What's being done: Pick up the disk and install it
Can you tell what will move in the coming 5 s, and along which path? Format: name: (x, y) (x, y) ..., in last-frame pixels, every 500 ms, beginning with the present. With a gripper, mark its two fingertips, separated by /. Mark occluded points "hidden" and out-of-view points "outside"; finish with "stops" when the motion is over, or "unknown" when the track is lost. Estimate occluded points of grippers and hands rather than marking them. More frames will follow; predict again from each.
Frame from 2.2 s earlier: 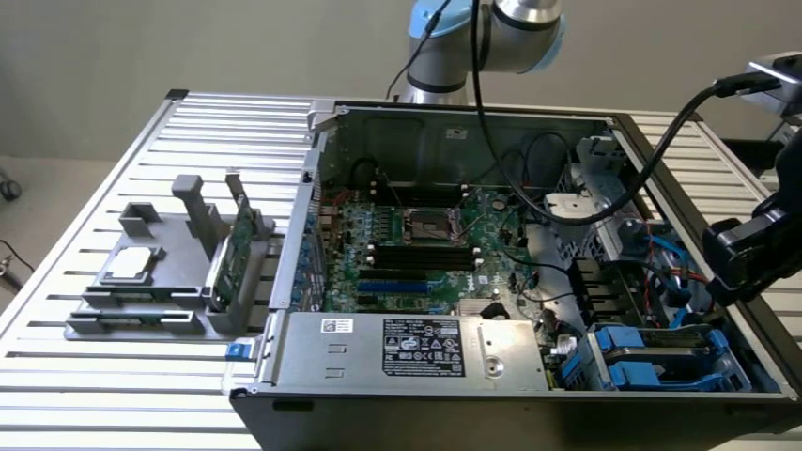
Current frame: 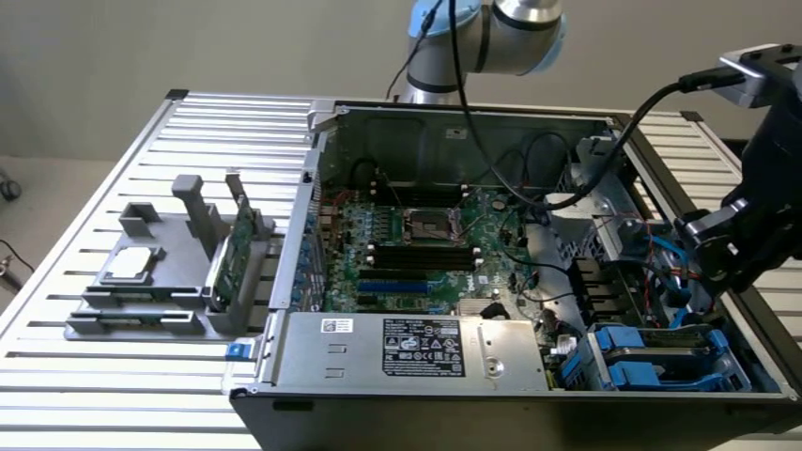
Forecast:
black power cable connector: (707, 294) (705, 294) (702, 294) (700, 294) (697, 294) (694, 295) (693, 295) (694, 297) (696, 300) (700, 305) (702, 311)
gripper: (726, 293)/(706, 297) (720, 291)/(700, 295) (722, 291)/(701, 295) (720, 291)/(699, 295) (712, 291)/(691, 295) (704, 291)/(682, 294) (698, 292)/(676, 295) (699, 295)/(677, 297) (701, 297)/(678, 299) (703, 301)/(680, 303) (708, 310)/(684, 311)

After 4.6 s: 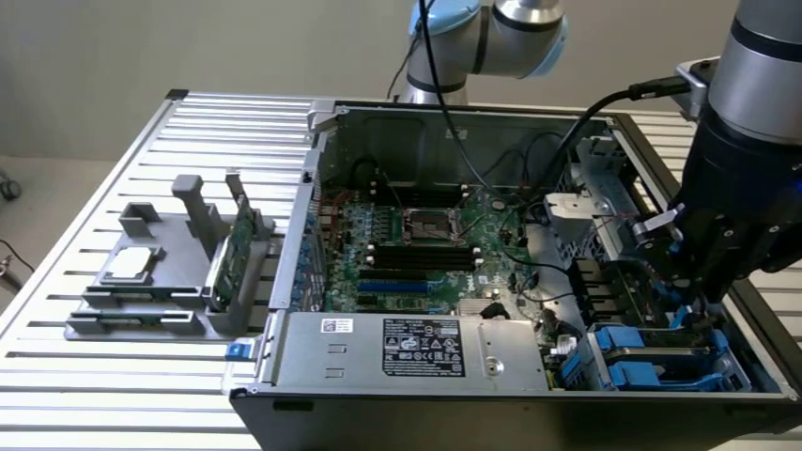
black power cable connector: (700, 306) (702, 312) (703, 316) (704, 318) (705, 320) stops
gripper: (704, 303)/(681, 305) (709, 311)/(685, 312) (710, 314)/(687, 315) (712, 318)/(688, 318) (714, 323)/(689, 321) (715, 327)/(689, 324) (715, 332)/(690, 327) (714, 333)/(688, 327) (713, 330)/(687, 323) (721, 325)/(695, 319) (721, 323)/(695, 317)

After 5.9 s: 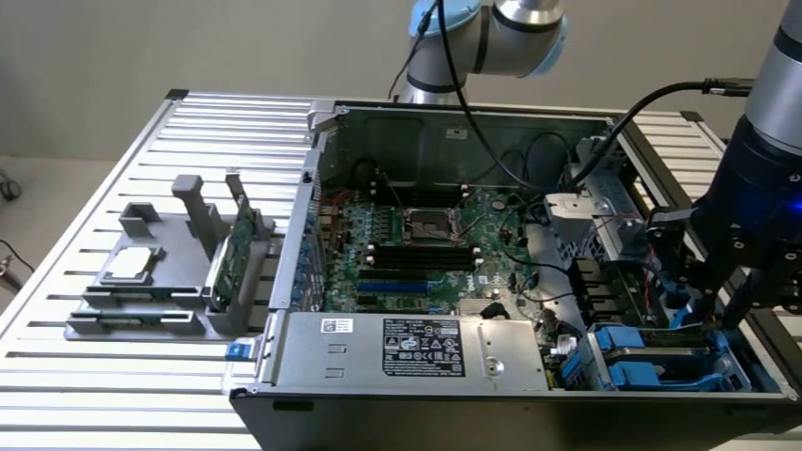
gripper: (723, 328)/(697, 321) (725, 334)/(699, 326) (725, 339)/(699, 330) (724, 341)/(698, 332) stops

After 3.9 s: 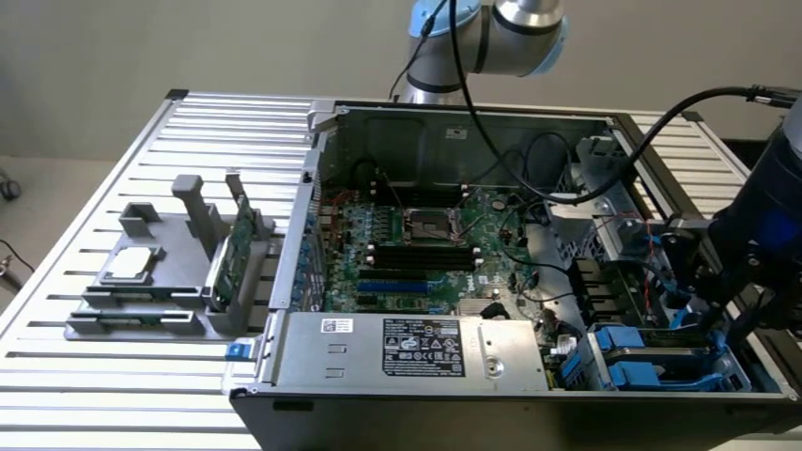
black power cable connector: (717, 332) (715, 334) (714, 335) (714, 338) (714, 340) (713, 340) (708, 335) (703, 327) (701, 327) (700, 330) (699, 333)
gripper: (727, 344)/(702, 332) (725, 342)/(701, 330) (726, 345)/(702, 332) (726, 349)/(703, 335) (726, 353)/(703, 338) (725, 355)/(702, 339) (720, 352)/(699, 336) (711, 338)/(692, 322) (709, 336)/(691, 319) (709, 344)/(691, 326) (708, 349)/(690, 331)

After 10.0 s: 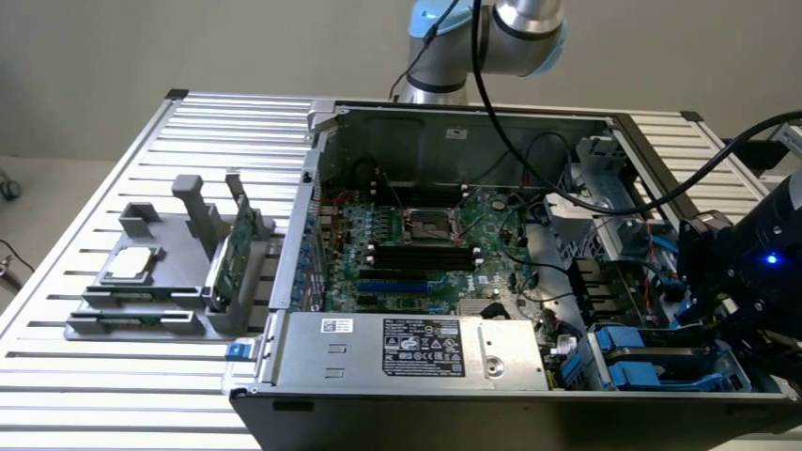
black power cable connector: (694, 328) (695, 331) (695, 332) (695, 332) (695, 332) (695, 330) (693, 327) (684, 324) (676, 322) (670, 319) (669, 317)
gripper: (700, 346)/(687, 327) (701, 348)/(689, 329) (699, 343)/(694, 336) (699, 345)/(695, 338) (700, 345)/(696, 337) (699, 341)/(696, 333) (696, 337)/(692, 329) (685, 335)/(681, 327) (672, 332)/(669, 325) (665, 329)/(662, 321) (664, 325)/(660, 318)

